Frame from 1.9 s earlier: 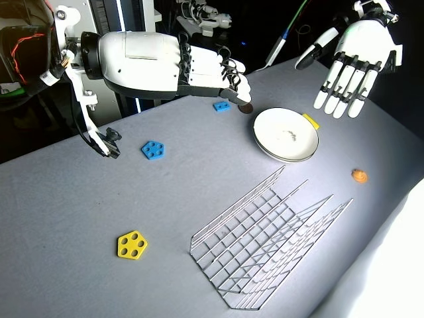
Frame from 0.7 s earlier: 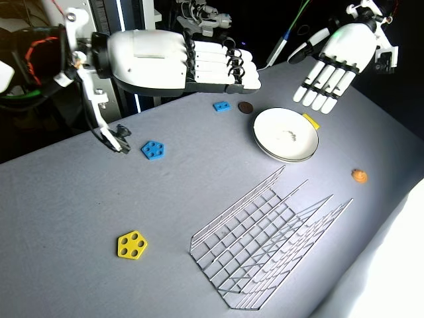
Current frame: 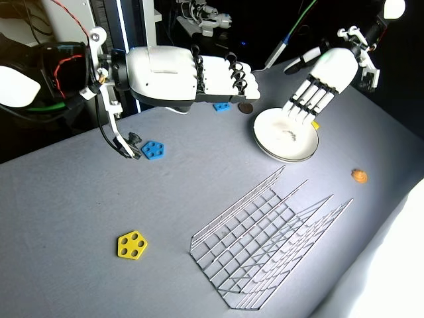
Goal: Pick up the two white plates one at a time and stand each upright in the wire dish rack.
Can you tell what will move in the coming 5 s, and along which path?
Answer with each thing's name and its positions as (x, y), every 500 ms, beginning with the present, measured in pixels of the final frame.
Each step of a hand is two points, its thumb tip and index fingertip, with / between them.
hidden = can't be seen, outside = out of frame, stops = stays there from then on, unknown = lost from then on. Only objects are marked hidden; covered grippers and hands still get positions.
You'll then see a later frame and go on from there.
white plate: (286, 134) (286, 134) (286, 134) (286, 134) (285, 135) (280, 135) (276, 137) stops
left robot hand: (187, 111)/(255, 83) (196, 121)/(261, 99) (201, 122)/(263, 98) (204, 126)/(264, 103) (206, 127)/(265, 106) (210, 131)/(270, 109) (219, 139)/(275, 116) (236, 151)/(287, 128) (247, 154)/(290, 135) (251, 149)/(280, 137) (252, 148)/(279, 137)
right robot hand: (285, 73)/(284, 113) (288, 81)/(291, 121) (288, 82)/(292, 122) (286, 82)/(287, 122) (282, 85)/(282, 125) (274, 88)/(273, 127) (268, 91)/(266, 131) (267, 92)/(265, 131) (267, 92)/(265, 131) (267, 92)/(266, 131) (276, 85)/(280, 126)

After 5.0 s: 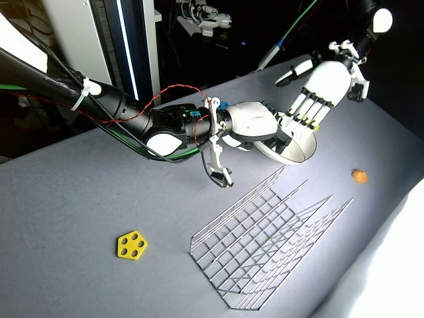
white plate: (276, 136) (275, 135) (272, 128) (271, 114) (280, 105) (291, 105) (289, 125) (287, 142) (290, 167) (292, 193) (293, 211)
left robot hand: (252, 148)/(279, 137) (252, 146)/(278, 135) (253, 133)/(278, 122) (254, 115)/(281, 106) (260, 103)/(290, 96) (272, 93)/(300, 93) (270, 109)/(307, 106) (269, 126)/(309, 123) (272, 148)/(319, 143) (275, 171)/(319, 171) (275, 185)/(317, 193)
right robot hand: (276, 85)/(280, 126) (286, 69)/(297, 113) (293, 61)/(309, 105) (295, 63)/(314, 108) (292, 62)/(309, 108) (291, 65)/(307, 110) (293, 69)/(305, 114) (294, 70)/(306, 114) (287, 72)/(299, 113) (281, 77)/(291, 120) (280, 82)/(289, 124)

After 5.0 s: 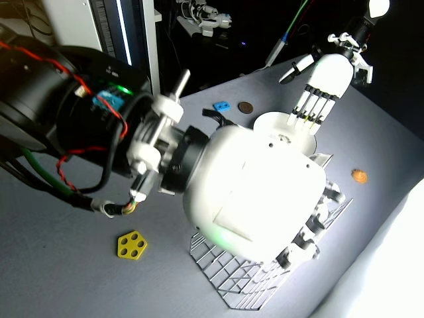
white plate: (293, 211) (289, 220) (282, 228) (276, 235) (274, 238) (272, 241) stops
left robot hand: (275, 185)/(317, 193) (276, 189)/(315, 205) (276, 196)/(305, 214) (275, 203)/(298, 221) (273, 206)/(296, 225) (274, 207)/(299, 230) (279, 204)/(311, 235) (284, 202)/(323, 241) (297, 158)/(374, 204) (277, 118)/(365, 126) (259, 140)/(343, 120)
right robot hand: (280, 82)/(289, 124) (279, 83)/(288, 125) (280, 85)/(290, 126) (282, 86)/(293, 128) (283, 88)/(294, 129) (284, 89)/(296, 130) (285, 89)/(296, 130) (285, 89)/(296, 130) (285, 90)/(296, 130) stops

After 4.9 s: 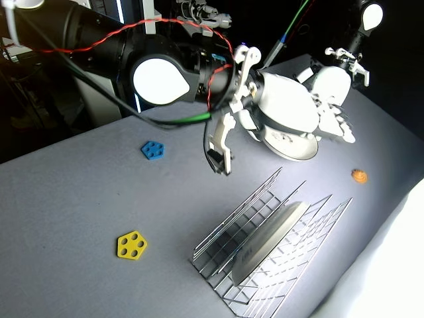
white plate: (287, 135) (291, 133) (295, 131) (296, 131) (296, 131) (295, 131) (292, 133) (284, 134) (273, 125) (277, 110) (288, 98)
left robot hand: (260, 140)/(345, 121) (258, 139)/(332, 119) (256, 139)/(319, 117) (263, 141)/(322, 122) (273, 145)/(319, 130) (275, 145)/(309, 133) (272, 145)/(299, 134) (265, 142)/(290, 133) (257, 127)/(284, 121) (261, 103)/(290, 103) (271, 84)/(302, 90)
right robot hand: (283, 91)/(295, 131) (282, 92)/(295, 132) (281, 92)/(295, 133) (280, 92)/(295, 133) (280, 92)/(295, 133) (280, 92)/(294, 133) (282, 90)/(296, 132) (290, 83)/(306, 128) (296, 74)/(318, 121) (299, 73)/(321, 119) (300, 73)/(321, 120)

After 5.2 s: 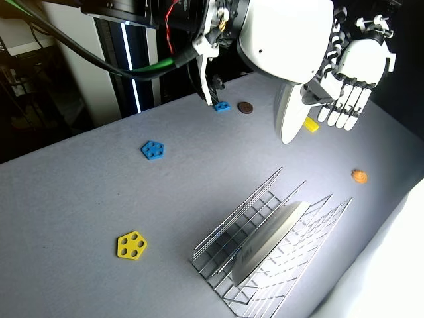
white plate: (271, 243) (271, 243) (271, 243) (271, 243) (271, 243) (271, 243) (271, 246) (269, 258) (258, 267) (244, 270) (244, 269)
white plate: (293, 95) (290, 119) (278, 151) (274, 167) (270, 180) (271, 186) (268, 189) (267, 196) stops
left robot hand: (275, 78)/(308, 85) (268, 99)/(314, 105) (258, 133)/(299, 133) (255, 147)/(296, 148) (252, 160)/(293, 162) (254, 166)/(293, 170) (254, 170)/(290, 175) (253, 178)/(289, 184) (252, 180)/(289, 186) (252, 178)/(293, 185) (257, 169)/(311, 175)
right robot hand: (300, 74)/(320, 121) (300, 73)/(321, 121) (300, 72)/(319, 121) (303, 68)/(322, 114) (305, 65)/(324, 110) (304, 68)/(322, 113) (302, 70)/(320, 115) (301, 73)/(318, 118) (300, 75)/(316, 120) stops

